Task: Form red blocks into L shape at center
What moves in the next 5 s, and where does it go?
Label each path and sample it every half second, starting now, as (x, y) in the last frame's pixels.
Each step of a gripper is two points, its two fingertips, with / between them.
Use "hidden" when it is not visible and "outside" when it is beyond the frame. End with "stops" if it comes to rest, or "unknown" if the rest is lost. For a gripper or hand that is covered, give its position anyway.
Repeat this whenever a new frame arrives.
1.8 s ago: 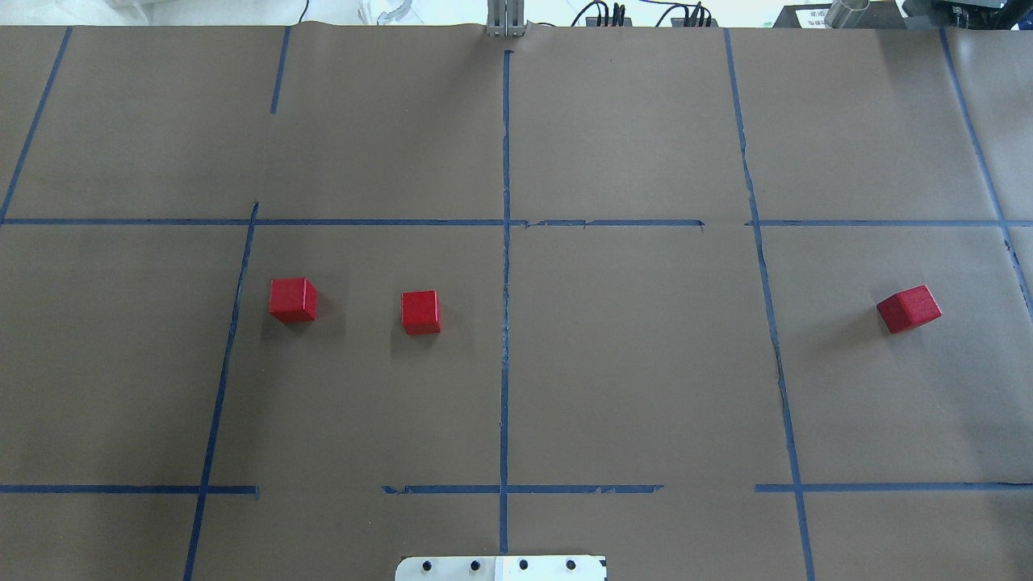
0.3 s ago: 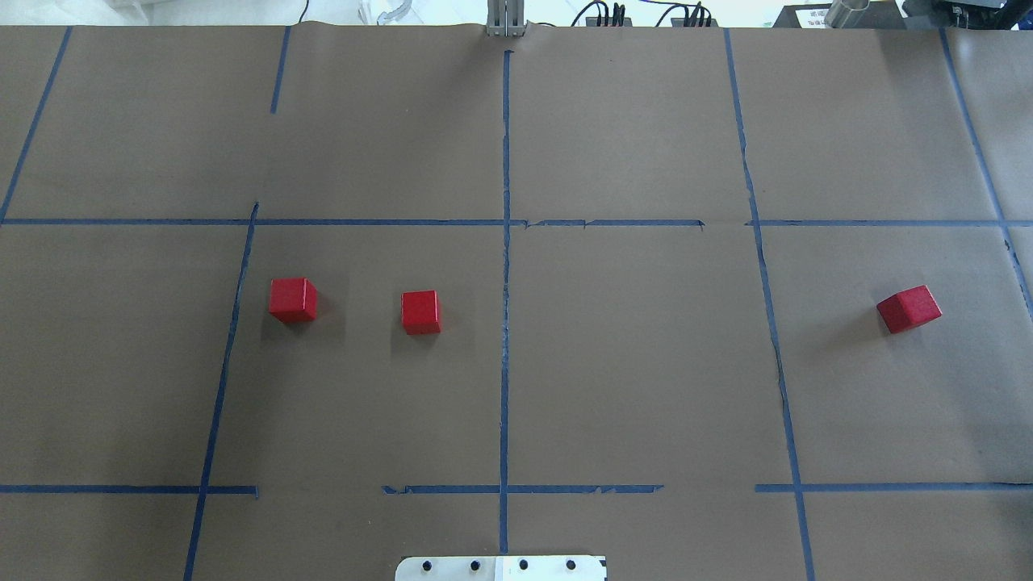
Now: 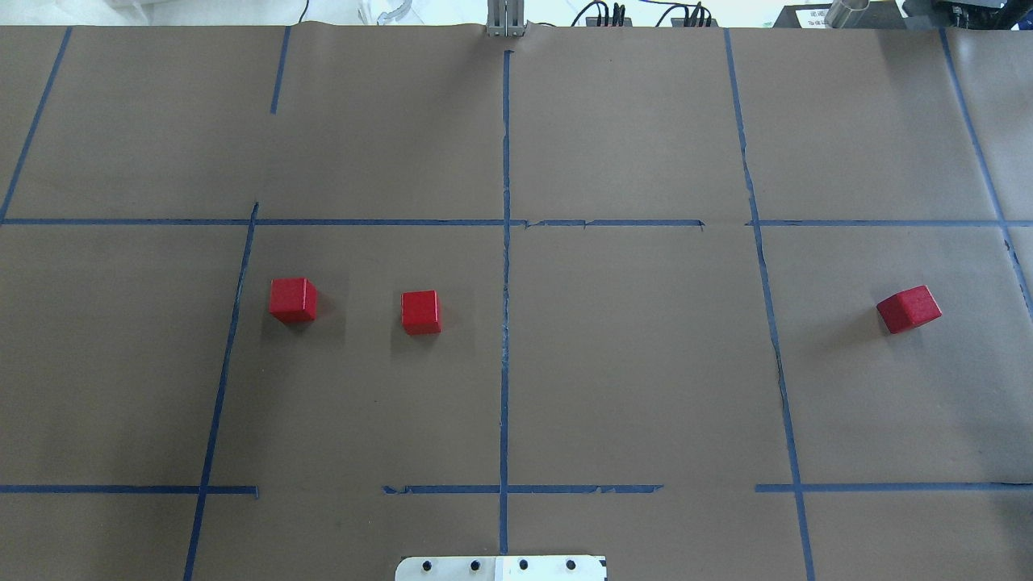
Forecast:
red cube: (909, 308) (909, 308) (909, 308) (909, 308) (909, 308) (909, 308) (909, 308) (824, 307) (737, 313) (648, 330) (560, 348)
robot's right gripper: outside (1020, 319)/outside (945, 313)/(999, 296) (908, 314)/(961, 296) (899, 320)/(950, 302) (895, 325)/(946, 307) (882, 324)/(933, 306) (857, 304)/(888, 294) (683, 318)/(716, 311) (534, 345)/(571, 344) (489, 358)/(525, 360)

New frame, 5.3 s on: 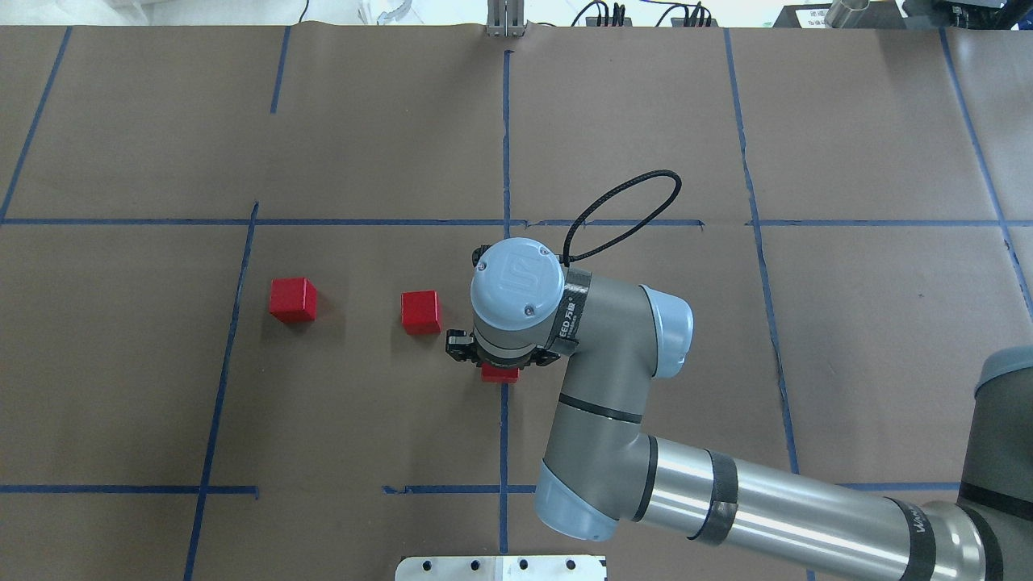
robot's left gripper: outside outside outside outside outside outside outside (59, 248)/(109, 252) (286, 295)/(344, 295) (375, 325)/(435, 326) (389, 335)/(450, 333)
robot's right gripper: (482, 361)/(518, 362) (484, 363)/(520, 365) (487, 364)/(523, 366) (486, 363)/(521, 364) (475, 361)/(532, 362) (466, 346)/(529, 349) (520, 316)/(591, 324) (608, 313)/(680, 324) (678, 316)/(750, 320) (737, 320)/(810, 320) (745, 322)/(818, 322)

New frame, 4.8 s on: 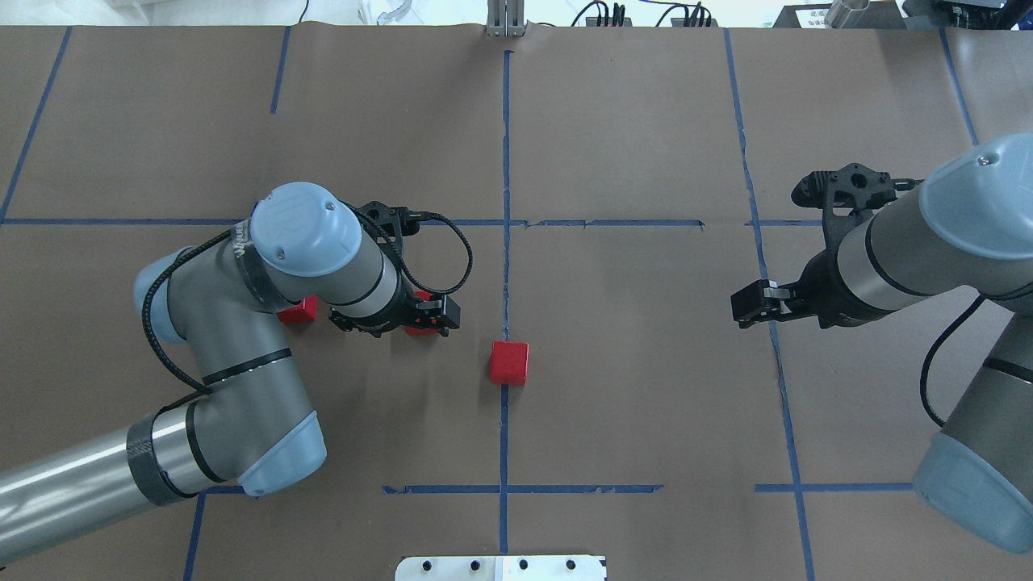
red cube: (421, 311) (421, 311) (421, 311) (424, 315) (444, 309) (463, 302) (501, 308) (507, 320) hidden hidden hidden
robot's left gripper: (390, 333)/(451, 332) (394, 331)/(454, 330) (407, 321)/(460, 319) (403, 309)/(453, 308) (412, 306)/(451, 305) (454, 295)/(491, 293) (491, 302)/(526, 300) (498, 318)/(533, 317) (496, 321)/(532, 319) stops

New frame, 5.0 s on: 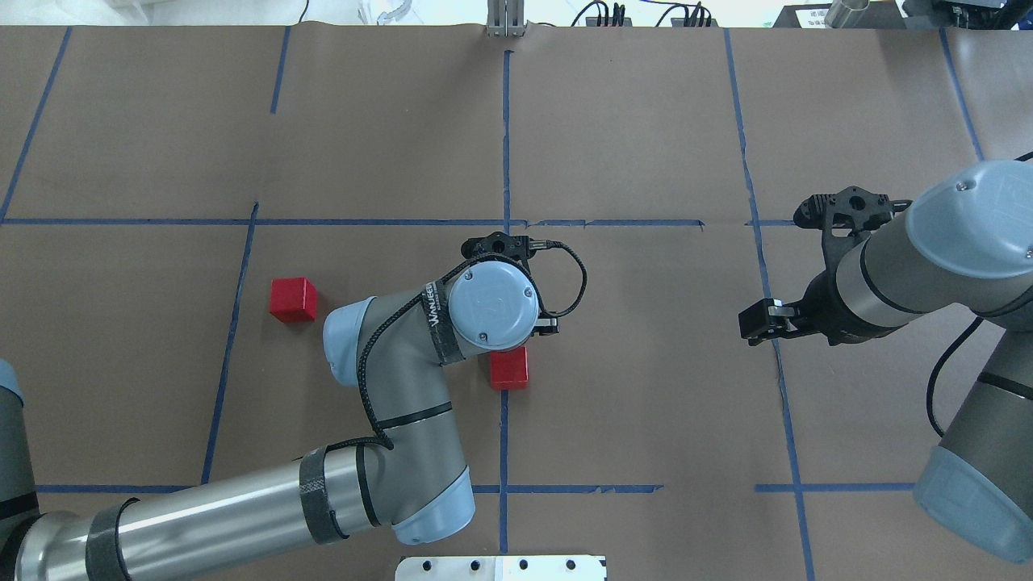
robot's left gripper: (492, 328)/(529, 326) (492, 328)/(540, 326) (467, 297)/(532, 292) (346, 248)/(410, 245) (265, 246)/(327, 238) (258, 261)/(319, 249) (256, 268)/(316, 259) (260, 284)/(319, 279) (272, 289)/(319, 286) (275, 292)/(318, 289) (286, 293)/(321, 290)

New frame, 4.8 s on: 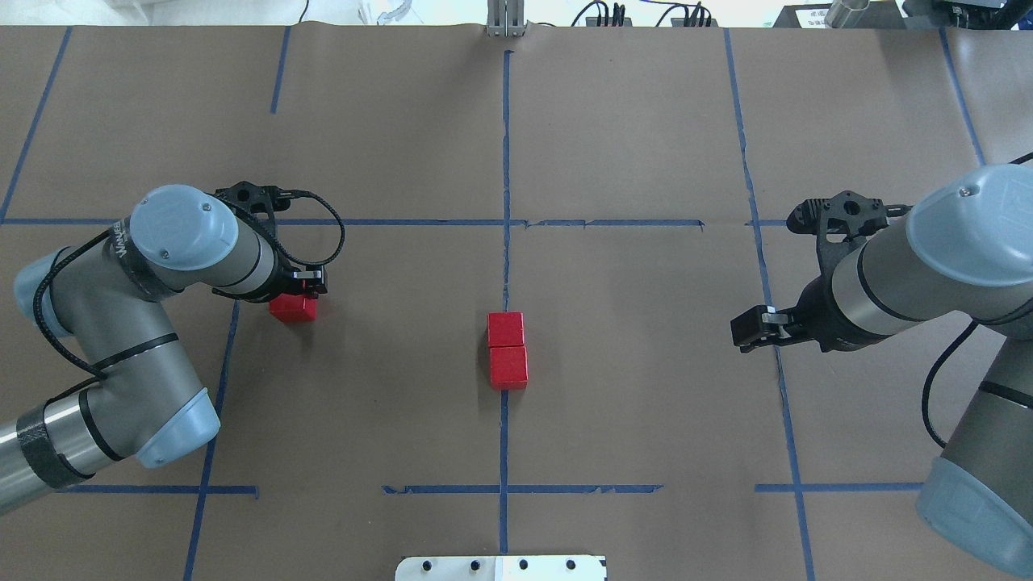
red cube: (292, 299) (329, 310) hidden hidden hidden hidden hidden hidden hidden hidden hidden
robot's left gripper: (279, 293)/(319, 290) (316, 304)/(352, 296) (374, 355)/(406, 334) (405, 381)/(425, 347) (434, 370)/(445, 334) (447, 359)/(454, 323) (453, 353)/(459, 318) (462, 350)/(467, 314) (461, 348)/(466, 313) stops

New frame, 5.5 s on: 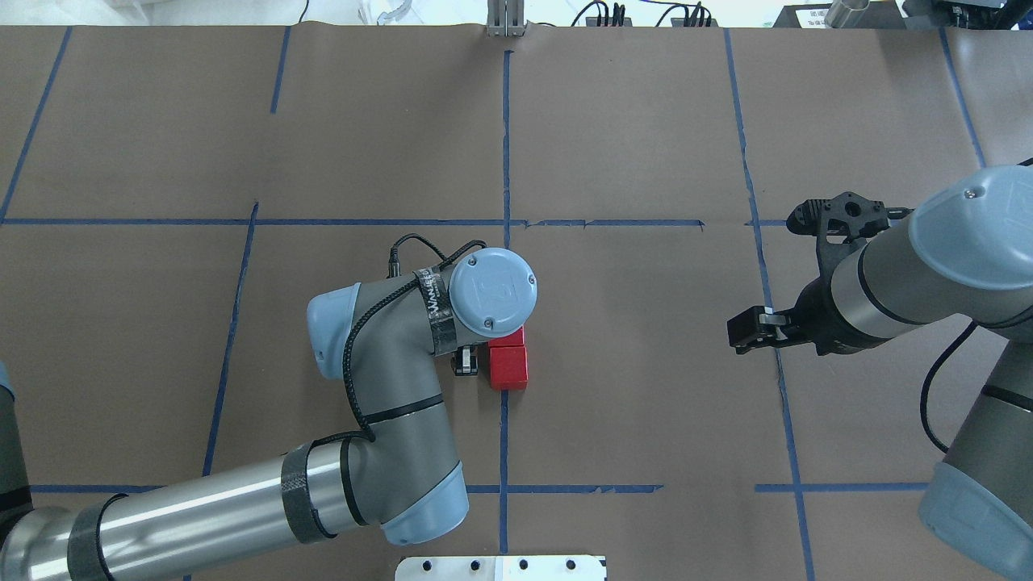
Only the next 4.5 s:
robot's left gripper: (460, 342)/(459, 306) (462, 343)/(461, 308) (465, 344)/(464, 309) (466, 361)/(465, 301) (468, 362)/(470, 299) (415, 356)/(441, 292) (288, 358)/(343, 308) (150, 342)/(226, 318) (16, 287)/(95, 286) outside
robot's right gripper: (739, 346)/(812, 347) (739, 346)/(812, 347) (739, 347)/(812, 347) (739, 347)/(812, 348) (739, 347)/(813, 348) (763, 352)/(838, 353) (824, 349)/(903, 354) (887, 338)/(969, 338) (976, 323)/outside outside

